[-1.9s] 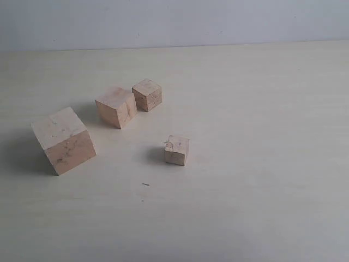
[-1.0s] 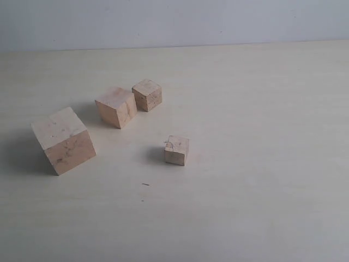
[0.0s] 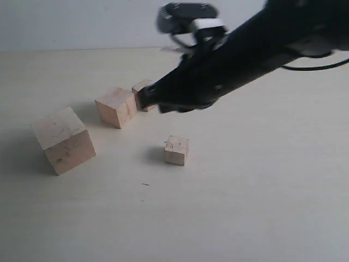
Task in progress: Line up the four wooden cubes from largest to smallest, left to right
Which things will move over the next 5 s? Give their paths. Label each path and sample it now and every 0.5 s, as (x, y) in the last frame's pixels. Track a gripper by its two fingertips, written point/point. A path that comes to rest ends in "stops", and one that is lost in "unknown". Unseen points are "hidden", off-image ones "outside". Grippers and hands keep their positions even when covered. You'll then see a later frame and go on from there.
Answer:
largest wooden cube: (64, 141) (64, 141) (69, 147) (78, 156) stops
robot's right gripper: (164, 106)/(165, 106) (57, 151)/(91, 123) (35, 158)/(85, 126) (52, 180)/(77, 136) (36, 193)/(60, 150) (71, 182)/(94, 144) (73, 182)/(89, 143) (74, 184)/(89, 142) (32, 108)/(65, 56) (90, 66)/(135, 37) (92, 107)/(128, 79)

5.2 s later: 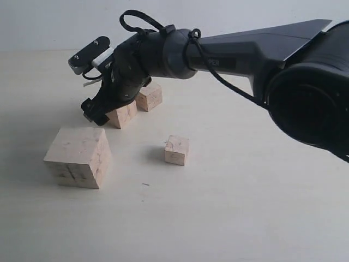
largest wooden cube: (78, 157) (78, 157) (73, 156) (68, 155) (63, 153) stops
second-largest wooden cube: (117, 108) (116, 82) (113, 106) (110, 129) (106, 152) stops
second-smallest wooden cube: (147, 95) (147, 95) hidden hidden hidden hidden hidden hidden (147, 95) (147, 99) (143, 119)
robot's right gripper: (95, 117)/(129, 89) (99, 82)/(123, 61) (126, 125)/(144, 92) (105, 179)/(118, 147) (101, 170)/(107, 139) (101, 169)/(107, 138) (101, 169)/(107, 137) (94, 162)/(104, 122) (121, 19)/(159, 2) (127, 86)/(157, 73) (141, 103)/(159, 92)

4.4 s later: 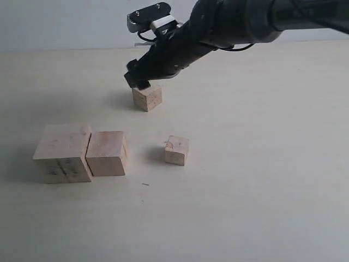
second-largest wooden cube: (107, 153) (107, 153) (107, 153) (107, 153) (103, 154) (100, 154) stops
second-smallest wooden cube: (147, 95) (144, 115) (141, 135) (137, 155) (134, 154) (132, 153) stops
robot's right gripper: (130, 84)/(160, 70) (141, 104)/(159, 94) (144, 53)/(163, 37) (143, 168)/(148, 145) (138, 170)/(141, 146) (136, 169)/(140, 145) (136, 168)/(140, 145) (126, 167)/(137, 131) (160, 98)/(183, 57) (173, 154)/(193, 119) (178, 150)/(185, 133)

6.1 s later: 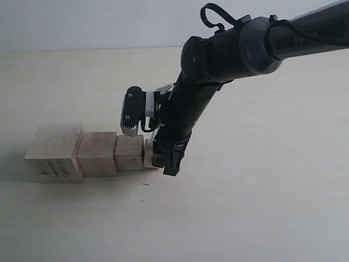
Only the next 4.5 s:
robot's right gripper: (156, 168)/(158, 147) (153, 168)/(155, 147) (153, 168)/(154, 146) (144, 152)/(150, 118) (201, 33)/(201, 32) (304, 145)/(305, 145) outside outside stops

